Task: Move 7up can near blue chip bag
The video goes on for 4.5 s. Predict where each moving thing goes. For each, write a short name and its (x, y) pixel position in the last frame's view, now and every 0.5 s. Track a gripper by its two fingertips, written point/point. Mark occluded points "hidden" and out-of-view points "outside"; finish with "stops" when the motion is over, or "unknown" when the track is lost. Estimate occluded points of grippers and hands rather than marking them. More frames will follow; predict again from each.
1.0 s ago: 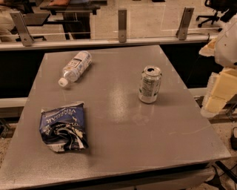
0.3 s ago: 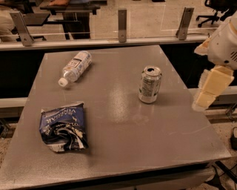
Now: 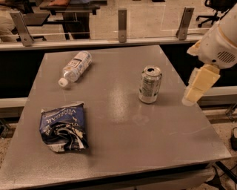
silver 7up can: (150, 85) (150, 85) (150, 85) (149, 85) (147, 86) (137, 85) (123, 87) (115, 92) (108, 97) (104, 102)
robot gripper with yellow fingers: (187, 103)/(188, 52) (171, 99)/(174, 54) (160, 98)/(162, 60) (152, 96)/(152, 67) (147, 90)/(146, 73) (138, 88)/(137, 71) (124, 91)/(122, 73) (117, 95)/(114, 76) (111, 101)/(107, 80) (108, 106)/(102, 85)

